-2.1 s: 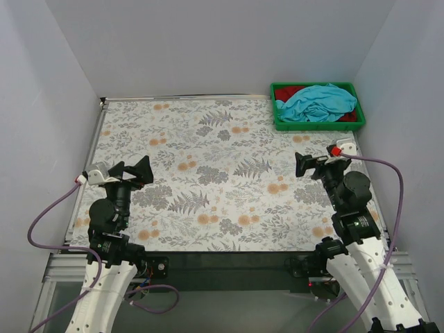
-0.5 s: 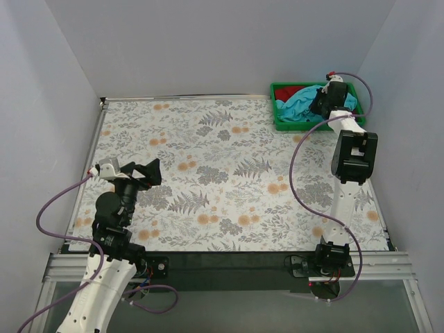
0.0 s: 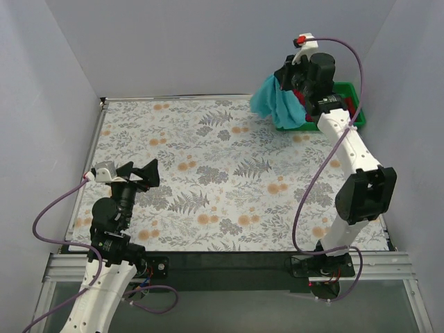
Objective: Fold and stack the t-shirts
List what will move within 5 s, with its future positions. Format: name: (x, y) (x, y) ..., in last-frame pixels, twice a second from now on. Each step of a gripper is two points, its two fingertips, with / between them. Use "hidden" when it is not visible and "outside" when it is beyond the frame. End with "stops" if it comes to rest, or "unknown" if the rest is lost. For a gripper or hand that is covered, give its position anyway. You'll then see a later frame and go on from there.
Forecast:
turquoise t-shirt: (279, 103) (215, 171) (218, 182) (218, 185) (215, 183) (212, 181) (211, 183) (216, 177) (217, 169) (214, 165) (211, 161)
robot's left gripper: (132, 161)/(156, 158) (136, 161)/(160, 159) (173, 175)/(190, 171) (213, 200)/(230, 195) (221, 206)/(233, 201) (215, 183)/(218, 183) (181, 161)/(183, 160) (169, 160)/(172, 159) (152, 122)/(155, 121) (122, 97)/(125, 96) (129, 101)/(132, 100)
robot's right gripper: (274, 73)/(275, 73) (242, 92)/(249, 88) (250, 166)/(264, 161) (257, 180)/(272, 176) (260, 181)/(274, 177) (251, 185)/(263, 182) (240, 192)/(249, 187) (246, 190)/(247, 190) (273, 131)/(274, 131) (303, 106)/(304, 106) (272, 103)/(273, 102)

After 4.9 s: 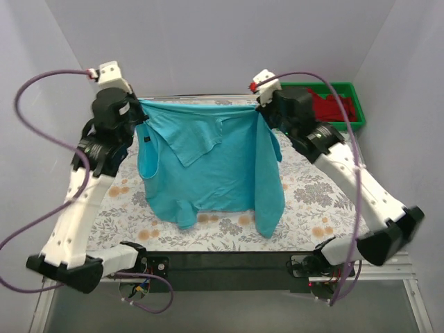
robot's left gripper: (135, 102)/(138, 101) (145, 117)/(164, 111) (138, 163)/(157, 152) (147, 196)/(161, 186) (154, 199)/(156, 197) (129, 183)/(148, 168) (141, 189)/(158, 178) (145, 188)/(159, 181) (145, 192)/(159, 185) stops
robot's right gripper: (265, 107)/(266, 106) (249, 126)/(259, 118) (251, 177)/(263, 172) (248, 195)/(259, 191) (249, 195)/(261, 191) (252, 192)/(264, 187) (251, 198)/(260, 194) (243, 213)/(246, 211) (281, 194)/(281, 194) (265, 180)/(271, 178) (205, 189)/(208, 185)

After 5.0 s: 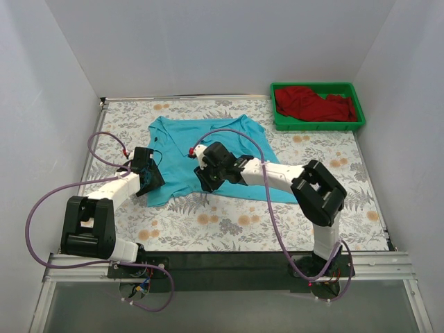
robot's left gripper: (146, 191)/(159, 185) (145, 191)/(159, 184) (147, 188)/(161, 181) (147, 188)/(161, 181) (147, 188)/(161, 181) (147, 188)/(161, 181) (147, 188)/(161, 181) (147, 188)/(161, 181) (147, 188)/(161, 181) (146, 187)/(162, 178) (155, 177)/(170, 167)
robot's right gripper: (203, 189)/(207, 185) (211, 203)/(213, 199) (199, 204)/(202, 199) (179, 200)/(181, 195) (177, 199)/(177, 198) (178, 201)/(179, 198) (178, 197)/(179, 193) (178, 199)/(178, 198) (184, 208)/(185, 207) (194, 217)/(195, 206) (255, 185)/(265, 181)

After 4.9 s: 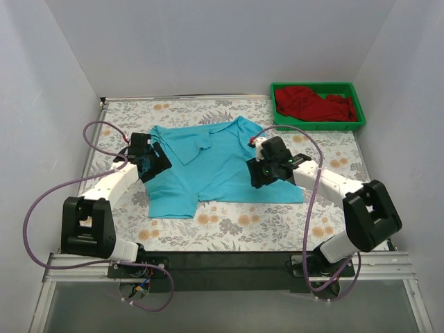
turquoise t-shirt: (214, 169) (213, 173) (212, 177) (212, 177) (212, 177) (212, 182) (212, 184) (212, 188) stops
robot's left gripper: (155, 176)/(169, 167) (159, 193)/(172, 182) (152, 209)/(165, 196) (141, 187)/(158, 176) (138, 185)/(155, 174) (137, 185)/(154, 174) (139, 188)/(155, 177) (146, 196)/(157, 187) (143, 184)/(160, 172) (170, 181)/(184, 176) (174, 188)/(187, 183)
robot's right gripper: (252, 184)/(261, 180) (266, 196)/(277, 195) (261, 205)/(272, 202) (191, 215)/(193, 210) (176, 229)/(176, 224) (186, 240)/(185, 235) (192, 246)/(191, 241) (197, 248)/(195, 242) (207, 229)/(207, 216) (254, 188)/(265, 181) (260, 186)/(271, 181)

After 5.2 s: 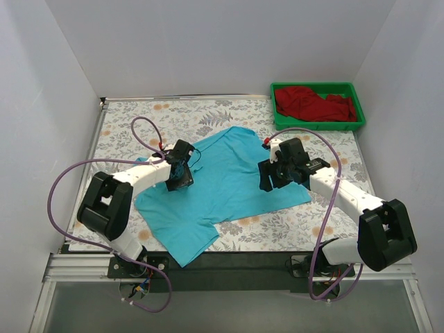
turquoise t-shirt: (212, 189) (212, 189) (212, 189) (212, 189) (212, 189) (212, 189) (211, 186) (208, 179) (205, 177) stops
robot's left gripper: (176, 189)/(187, 185) (180, 190)/(185, 188) (178, 190)/(184, 188) (175, 180)/(189, 176) (184, 172)/(197, 171) (185, 162)/(188, 162) (163, 132)/(165, 132) (157, 112)/(160, 113) (150, 105)/(167, 107) (157, 148)/(179, 143) (157, 192)/(178, 185)
robot's right gripper: (261, 187)/(272, 182) (262, 187)/(273, 182) (262, 189)/(273, 185) (262, 190)/(273, 186) (261, 192)/(273, 187) (263, 199)/(275, 195) (264, 198)/(274, 196) (262, 201)/(272, 199) (264, 206)/(274, 204) (258, 189)/(266, 186) (242, 198)/(249, 194)

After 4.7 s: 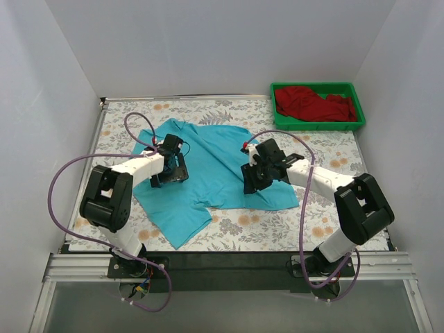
turquoise t-shirt: (202, 176) (203, 179) (205, 181) (205, 181) (205, 181) (204, 181) (198, 183) (196, 184) (196, 184) (197, 183) (207, 178)
robot's left gripper: (160, 186)/(181, 180) (150, 198)/(170, 189) (144, 201)/(167, 193) (162, 169)/(185, 162) (165, 182)/(187, 176) (163, 182)/(186, 177) stops
robot's right gripper: (245, 192)/(252, 188) (242, 205)/(249, 201) (244, 218)/(252, 213) (271, 154)/(279, 154) (262, 157)/(269, 156) (258, 159)/(259, 159) (227, 196)/(231, 191) (250, 164)/(258, 160) (240, 170)/(246, 166) (246, 164)/(246, 164) (264, 117)/(265, 117)

